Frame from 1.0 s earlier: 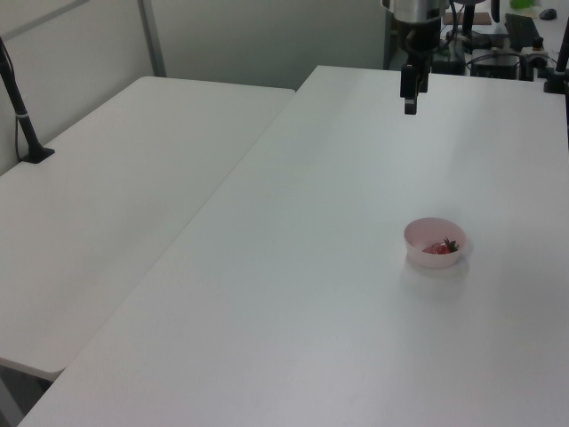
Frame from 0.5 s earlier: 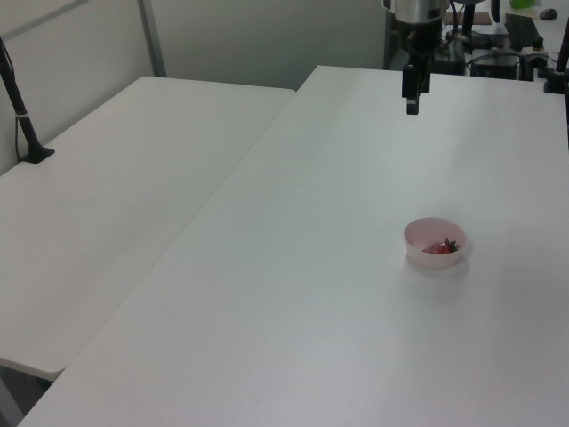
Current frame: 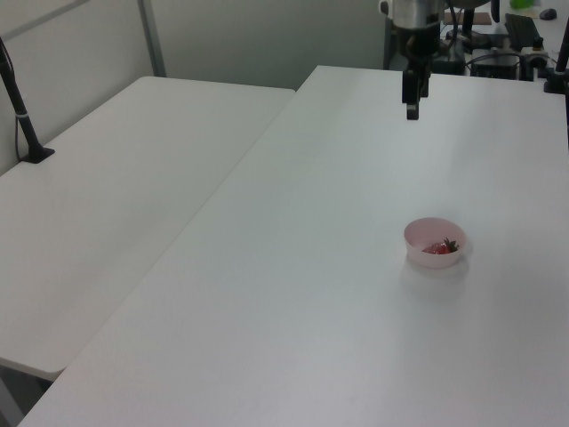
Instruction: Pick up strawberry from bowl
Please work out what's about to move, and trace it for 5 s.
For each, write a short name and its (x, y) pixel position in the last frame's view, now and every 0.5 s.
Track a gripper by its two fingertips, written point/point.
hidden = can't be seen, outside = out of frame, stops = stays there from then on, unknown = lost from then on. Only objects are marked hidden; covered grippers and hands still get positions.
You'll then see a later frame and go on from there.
red strawberry: (439, 250) (439, 250) (439, 250) (439, 250) (439, 247) (434, 236) (418, 196) (396, 149) (398, 155) (397, 169) (397, 168)
gripper: (422, 99)/(413, 120) (428, 158)/(427, 184) (440, 208)/(444, 233) (432, 234)/(437, 258) (432, 245)/(436, 259) (430, 237)/(433, 250) (418, 204)/(419, 215) (388, 144)/(386, 152) (396, 155)/(395, 164) (394, 142)/(390, 162) (430, 75)/(423, 92)

